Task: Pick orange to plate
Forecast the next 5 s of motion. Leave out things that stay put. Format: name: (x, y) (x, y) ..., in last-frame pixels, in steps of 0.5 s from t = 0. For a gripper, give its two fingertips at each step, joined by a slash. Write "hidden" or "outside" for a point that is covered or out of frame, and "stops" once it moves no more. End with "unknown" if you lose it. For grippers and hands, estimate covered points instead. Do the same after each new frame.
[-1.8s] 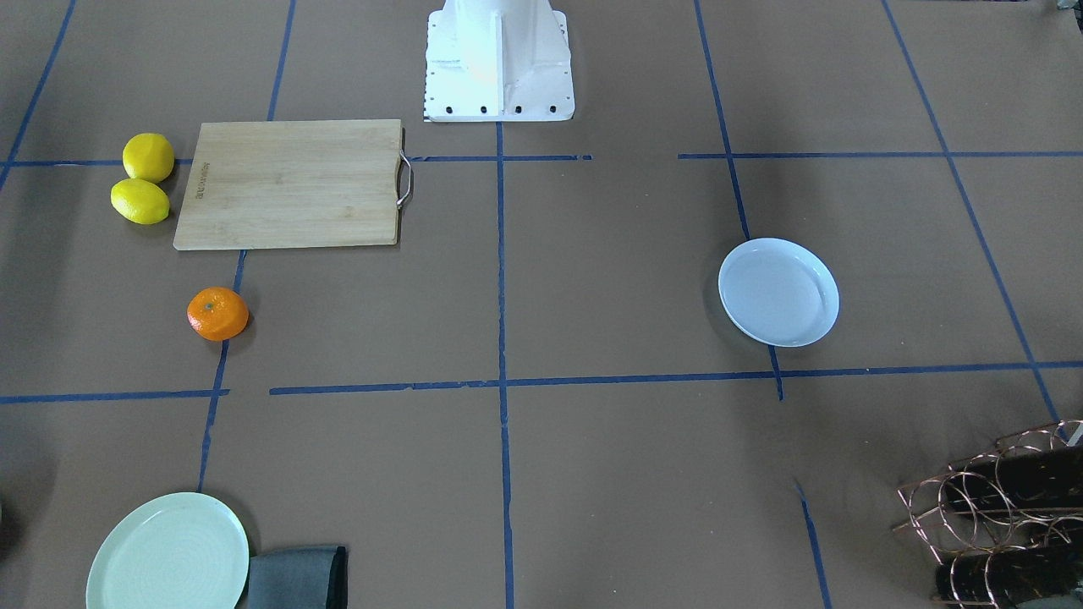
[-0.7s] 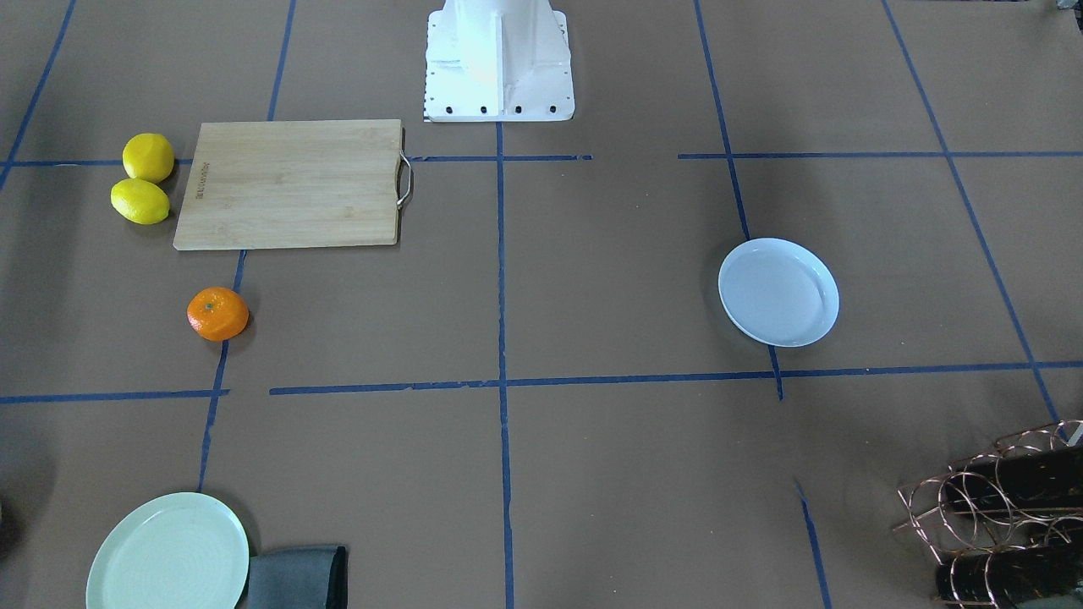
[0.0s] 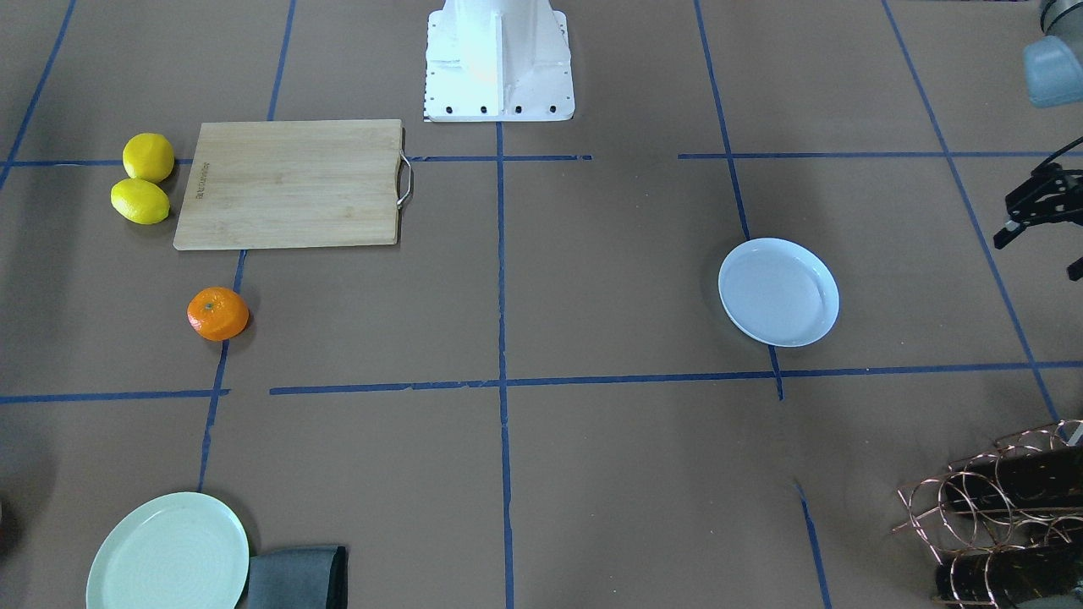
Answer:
light blue plate: (778, 293) (778, 293) (777, 293) (772, 293) (767, 293) (702, 296) (624, 301) (546, 305) (519, 309) (510, 312) (503, 315)
robot's left gripper: outside/(1025, 241) (959, 275)/(904, 260) (874, 279)/(825, 272) (848, 289)/(805, 286) (817, 295)/(815, 295) (797, 290)/(796, 290) (714, 301)/(713, 301) (584, 293)/(583, 293) (558, 298)/(556, 299) (580, 277)/(544, 279) (751, 265)/(684, 253)

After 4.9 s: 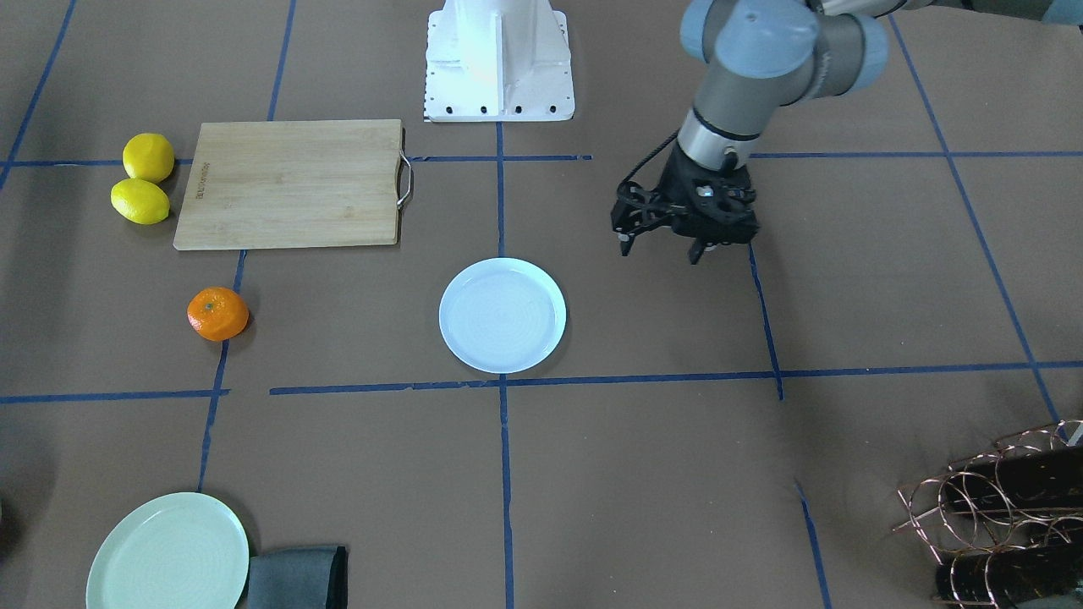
orange: (218, 313) (218, 313) (218, 313) (218, 313) (218, 313) (218, 313) (218, 313) (229, 314) (242, 315) (287, 316) (386, 315)
robot's left gripper: (688, 261)/(625, 252) (985, 274)/(904, 256) outside outside stops
robot's right gripper: outside outside outside (107, 273)/(30, 286) (205, 309)/(134, 325) (233, 318)/(165, 334) (242, 315)/(177, 331) (248, 315)/(184, 330) (257, 316)/(206, 329) (340, 317)/(289, 329) (477, 325)/(426, 329)

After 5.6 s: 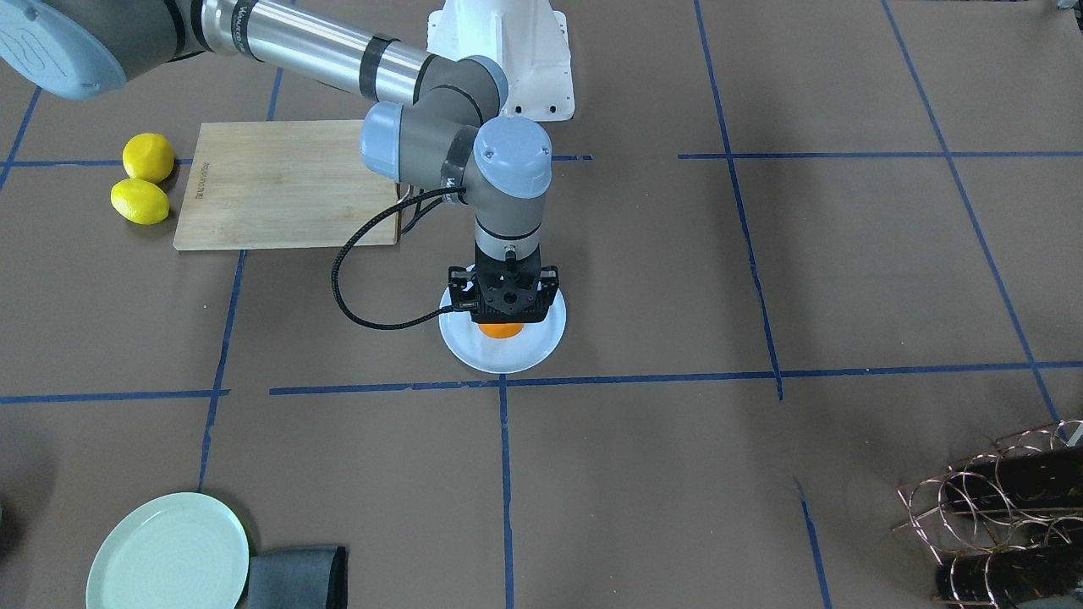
robot's right gripper: (524, 321)/(476, 322) (524, 321)/(476, 321) (534, 318)/(474, 315) (523, 319)/(457, 319) (332, 304)/(248, 316) (47, 290)/outside outside outside stops

